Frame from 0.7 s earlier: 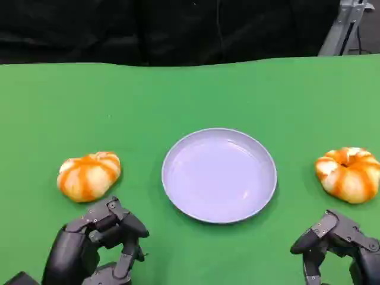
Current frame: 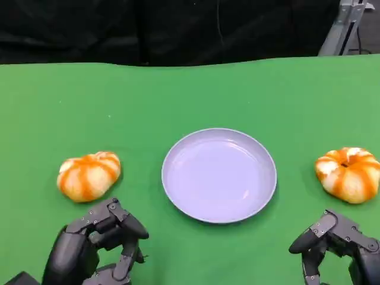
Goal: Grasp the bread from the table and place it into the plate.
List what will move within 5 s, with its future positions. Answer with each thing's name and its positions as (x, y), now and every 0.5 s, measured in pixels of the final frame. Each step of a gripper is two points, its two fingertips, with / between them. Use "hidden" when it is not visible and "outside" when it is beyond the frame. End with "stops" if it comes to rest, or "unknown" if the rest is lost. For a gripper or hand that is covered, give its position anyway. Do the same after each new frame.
orange striped bread roll: (89, 176) (89, 176) (89, 176) (89, 176) (93, 175) (115, 166) (148, 161) (182, 157) (201, 168) (207, 184) (207, 185)
left gripper: (142, 261)/(147, 236) (138, 239)/(140, 188) (128, 217)/(127, 157) (116, 199)/(113, 144) (112, 190)/(118, 153) (133, 181)/(144, 156) (165, 178)/(177, 153) (197, 175)/(211, 150) (216, 181)/(233, 140) (219, 189)/(235, 127) (195, 195)/(203, 139)

